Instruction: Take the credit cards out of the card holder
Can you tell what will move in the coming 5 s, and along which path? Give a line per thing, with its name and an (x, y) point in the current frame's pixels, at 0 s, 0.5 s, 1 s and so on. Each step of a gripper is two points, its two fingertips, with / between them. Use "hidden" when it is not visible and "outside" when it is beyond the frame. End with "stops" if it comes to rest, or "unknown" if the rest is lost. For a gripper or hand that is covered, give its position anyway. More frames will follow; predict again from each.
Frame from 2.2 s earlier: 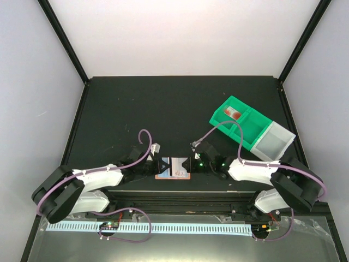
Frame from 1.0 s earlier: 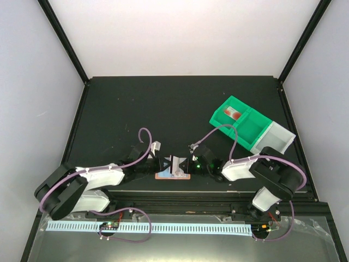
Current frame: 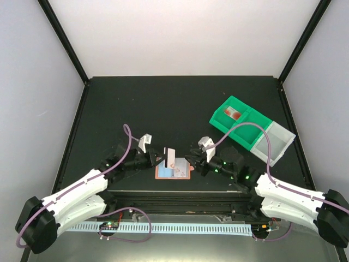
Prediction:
pale patterned credit card: (170, 158) (168, 157) (166, 157) (165, 157) (166, 155) (172, 151) (198, 133) (231, 111) (251, 116) (252, 123) (251, 122)
left gripper: (166, 156)/(165, 158) (164, 155)/(164, 157) (162, 156)/(162, 158) (161, 156)/(161, 158) (160, 154)/(160, 157) (157, 146)/(156, 150) (161, 148)/(158, 153) (166, 153)/(161, 159) (166, 156)/(162, 160) stops
right gripper: (185, 156)/(187, 159) (176, 164)/(173, 169) (170, 159)/(169, 171) (169, 159)/(168, 167) (170, 160)/(169, 163) (175, 154)/(174, 157) (202, 136)/(200, 139) (234, 113)/(233, 118) (253, 116)/(250, 120) (252, 121)/(250, 124) (251, 119)/(249, 122)

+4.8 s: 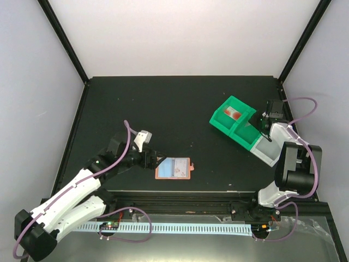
left gripper: (167, 157)/(163, 160) (167, 157)/(164, 160) (168, 158)/(166, 160) (170, 159)/(169, 161) (171, 160)/(170, 162) (169, 163)/(168, 166) (166, 166)/(166, 168) stops
right gripper: (251, 120)/(249, 122) (252, 118)/(250, 121) (254, 114)/(252, 118) (241, 115)/(239, 119) (208, 134)/(209, 137) (184, 156)/(184, 159) (179, 166)/(179, 168) (184, 165)/(184, 167) (187, 166)/(187, 168) (185, 166)/(185, 169) (182, 166)/(182, 168)

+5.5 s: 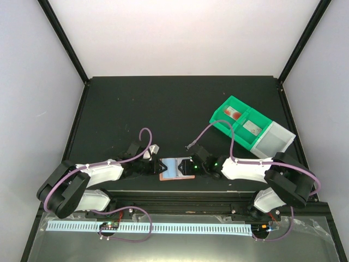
pale floral credit card: (184, 168) (184, 168) (184, 168) (184, 167) (184, 167) (184, 167) (183, 167) (183, 166) (181, 165) (178, 164) (175, 164)
left gripper: (167, 167)/(167, 169) (169, 164)/(168, 167) (172, 165)/(172, 167) (176, 167)/(175, 170) stops

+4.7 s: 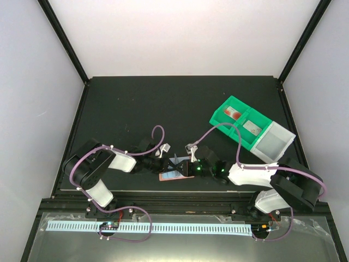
right gripper: (174, 166)/(174, 168) (176, 168)/(176, 170) (181, 168)/(182, 170) (180, 167)/(180, 170) (178, 167)/(178, 169) (177, 167)/(177, 170) (178, 168)/(179, 170) (179, 168)/(179, 170) (179, 168)/(179, 170) (179, 167)/(179, 169) (176, 166)/(177, 168)

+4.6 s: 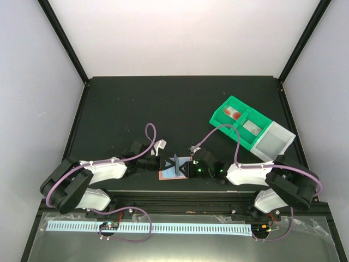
pale floral credit card: (177, 164) (176, 164) (176, 165) (174, 166) (171, 167) (171, 168) (170, 168) (170, 168) (170, 168) (170, 168) (174, 167)
left gripper: (176, 163)/(176, 165) (177, 163)/(176, 165) (177, 163)/(176, 165) (172, 163)/(172, 165) (169, 162)/(168, 164) (170, 164)/(170, 166) (170, 168)/(169, 170) stops

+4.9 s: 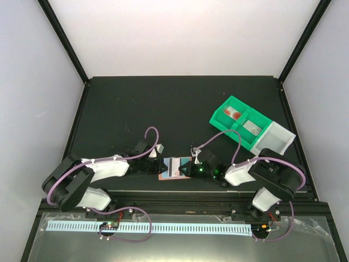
pale floral credit card: (174, 168) (175, 167) (183, 162) (186, 153) (185, 144) (180, 149) (178, 152) (178, 151) (175, 150) (174, 151) (174, 153)
left gripper: (168, 168)/(167, 170) (168, 167)/(168, 169) (168, 166)/(168, 168) (172, 154)/(171, 158) (174, 144)/(172, 153) (176, 146)/(173, 155) (175, 150)/(174, 153) (174, 152)/(173, 154) (170, 151)/(170, 154) (169, 153)/(168, 156) (169, 155)/(168, 157)
right gripper: (178, 168)/(178, 170) (178, 167)/(178, 169) (185, 162)/(185, 164) (188, 155)/(188, 157) (190, 148)/(189, 150) (185, 151)/(184, 153) (182, 154)/(181, 158) (188, 151)/(181, 162) (184, 151)/(178, 158) (182, 154)/(181, 157) (184, 152)/(184, 155)

